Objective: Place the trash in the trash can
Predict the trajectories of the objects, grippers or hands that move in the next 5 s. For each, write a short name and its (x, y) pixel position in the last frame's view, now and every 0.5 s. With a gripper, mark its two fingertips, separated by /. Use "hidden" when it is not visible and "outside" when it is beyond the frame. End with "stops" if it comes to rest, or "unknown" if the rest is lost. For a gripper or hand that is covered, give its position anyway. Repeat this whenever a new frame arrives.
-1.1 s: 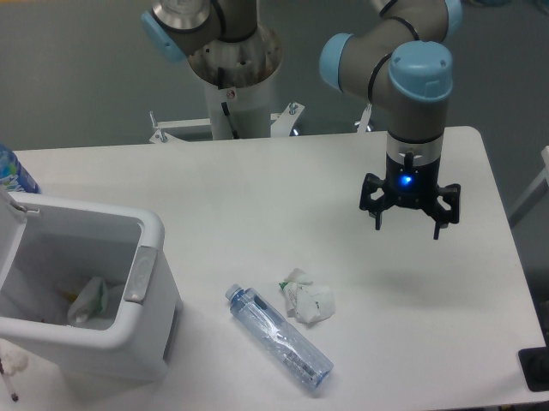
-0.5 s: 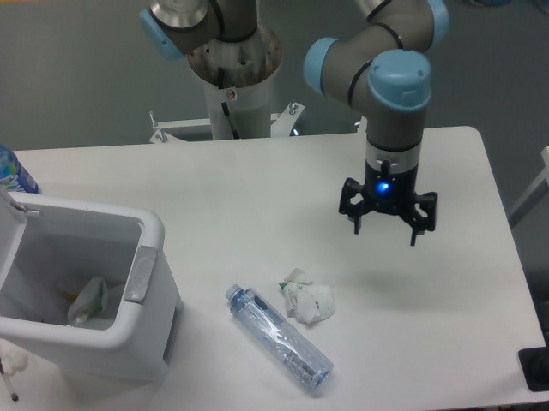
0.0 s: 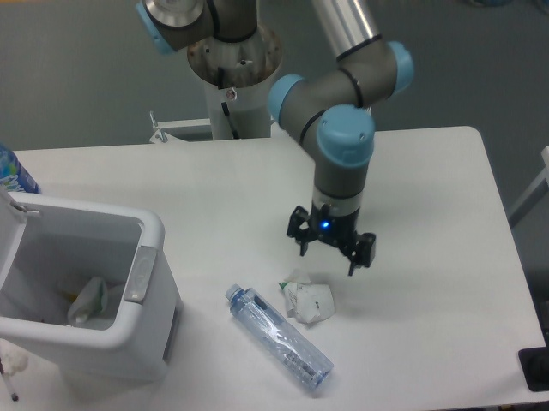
crumpled white wrapper: (308, 299) (313, 304) (317, 309) (324, 313) (338, 314) (335, 309) (234, 294) (133, 278) (87, 295) (100, 305) (103, 307)
gripper: (352, 270)/(307, 252) (317, 289)/(278, 268) (327, 303)/(285, 288) (313, 302)/(311, 301) (328, 299)/(328, 299) (331, 303)/(331, 303) (241, 284)/(241, 284) (118, 273)/(118, 273) (101, 265)/(42, 237) (187, 275)/(120, 256) (304, 334)/(247, 329)

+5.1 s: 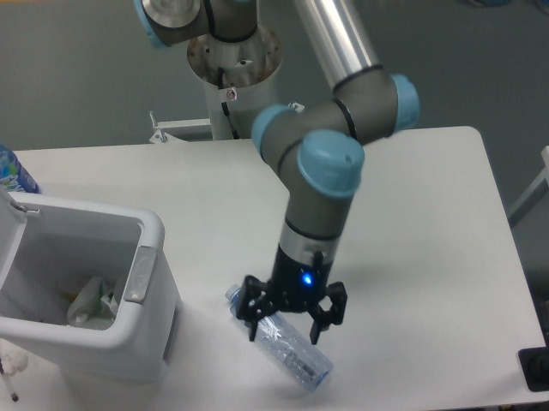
clear plastic bottle: (280, 339) (280, 339) (280, 339) (281, 337) (289, 336) (292, 341) (268, 357) (192, 343) (110, 317) (46, 300) (109, 287)
gripper: (314, 343)/(258, 340) (329, 348)/(277, 350) (337, 347)/(290, 357) (328, 355)/(283, 368) (315, 357)/(286, 366) (313, 365)/(286, 372) (291, 386)/(256, 387) (220, 374)/(175, 360) (80, 336)/(32, 309) (22, 315)/outside (78, 314)/(4, 267)

